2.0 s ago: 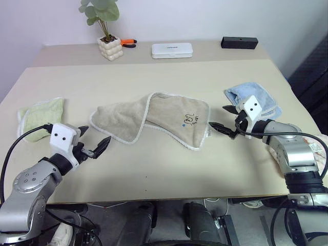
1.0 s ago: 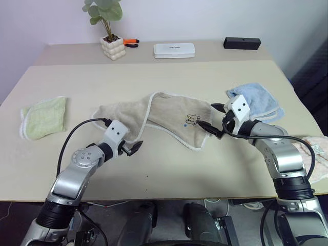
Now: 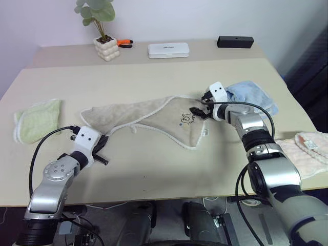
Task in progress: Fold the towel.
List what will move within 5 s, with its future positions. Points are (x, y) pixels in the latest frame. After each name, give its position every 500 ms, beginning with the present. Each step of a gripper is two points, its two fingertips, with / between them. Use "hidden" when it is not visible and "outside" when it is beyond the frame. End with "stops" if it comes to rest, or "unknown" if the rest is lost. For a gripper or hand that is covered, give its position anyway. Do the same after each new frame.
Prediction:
beige towel with white trim: (150, 120) (151, 120) (150, 121) (148, 123) (146, 125) (145, 125) (146, 124) (146, 124) (146, 124) (155, 123) (165, 123)
left gripper: (106, 135)/(108, 137) (105, 136)/(107, 137) (94, 134)/(97, 136) (81, 134)/(84, 136) (68, 134)/(71, 135) (70, 119)/(79, 121) (70, 111)/(86, 114) (114, 117)/(129, 126) (143, 126)/(156, 138) stops
right gripper: (201, 99)/(189, 109) (202, 100)/(200, 102) (206, 103)/(204, 105) (210, 107)/(207, 111) (215, 112)/(211, 116) (219, 108)/(212, 114) (227, 110)/(215, 119) (217, 122)/(208, 129) (202, 122)/(201, 125) (211, 113)/(211, 115) (200, 113)/(198, 116)

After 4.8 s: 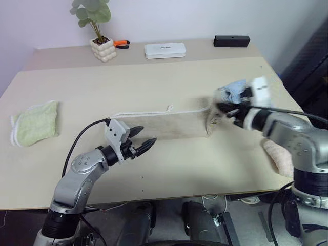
beige towel with white trim: (169, 122) (159, 125) (159, 125) (159, 125) (149, 124) (133, 124) (117, 124) (137, 125) (142, 126) stops
left gripper: (144, 127)/(157, 138) (141, 128)/(155, 138) (135, 128)/(149, 137) (116, 142)/(134, 143) (101, 139)/(116, 136) (88, 124)/(98, 122) (75, 109)/(79, 108) (133, 125)/(138, 129) (136, 120)/(140, 123) (129, 120)/(132, 121) (123, 133)/(125, 134)
right gripper: (217, 104)/(216, 106) (174, 128)/(172, 131) (186, 108)/(184, 111) (179, 99)/(172, 115) (175, 100)/(166, 122) (171, 107)/(164, 131) (168, 115)/(161, 140) (172, 114)/(164, 139) (167, 108)/(162, 119) (157, 117)/(154, 122) (164, 123)/(155, 129)

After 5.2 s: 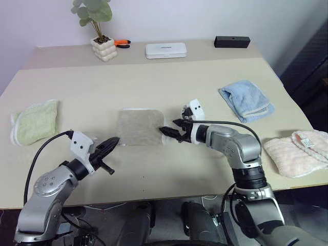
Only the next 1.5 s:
beige towel with white trim: (140, 128) (136, 126) (199, 67) (254, 88)
left gripper: (118, 137)/(120, 138) (119, 137)/(121, 138) (130, 135)/(132, 136) (139, 131)/(141, 132)
right gripper: (172, 121)/(159, 128) (148, 125)/(147, 127) (204, 68)/(203, 70) (258, 92)/(257, 94)

